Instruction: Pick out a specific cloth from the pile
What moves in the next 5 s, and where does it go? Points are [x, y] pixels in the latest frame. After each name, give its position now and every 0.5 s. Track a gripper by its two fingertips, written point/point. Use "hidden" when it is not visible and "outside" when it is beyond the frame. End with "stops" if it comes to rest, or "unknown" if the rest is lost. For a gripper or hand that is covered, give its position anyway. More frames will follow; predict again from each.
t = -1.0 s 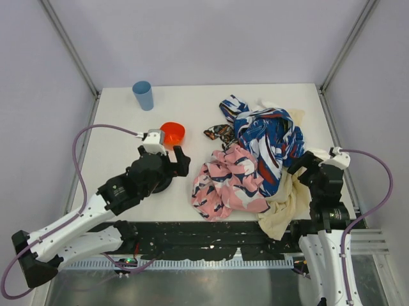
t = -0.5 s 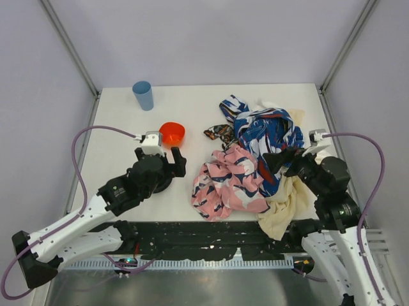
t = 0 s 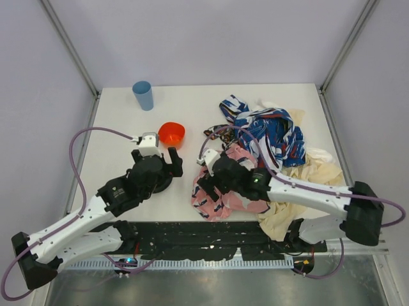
turquoise cloth: hidden [246, 185] [247, 185] [247, 180] [248, 181] [241, 177] [215, 162] [189, 141] [184, 116] [183, 112] [195, 100]
pink patterned cloth: [229, 183] [245, 172] [258, 170] [266, 165] [268, 165] [270, 164] [268, 162] [263, 165] [260, 167] [255, 170] [255, 170]
blue, white and red patterned cloth: [265, 139] [272, 132] [276, 128] [280, 123] stops
cream cloth: [297, 176] [303, 175] [308, 173] [311, 170] stops
black and orange patterned cloth: [222, 135] [227, 134] [232, 133] [235, 129] stops
left gripper: [135, 151]/[171, 148] [134, 152]/[171, 148] [149, 151]/[184, 151] [184, 165]/[207, 166] [224, 167]/[240, 167] [228, 161]/[236, 160] [194, 154]/[201, 154] [171, 136]/[178, 138] [165, 111]/[174, 113] [171, 98]/[180, 100] [190, 73]/[199, 72]
right gripper: [199, 182]/[215, 200] [237, 150]/[266, 147] [263, 137]/[296, 129] [269, 140]/[292, 133] [273, 141]/[288, 151] [274, 142]/[288, 154] [279, 142]/[290, 156] [277, 145]/[288, 158] [270, 150]/[281, 162] [263, 155]/[270, 172] [275, 152]/[265, 165]

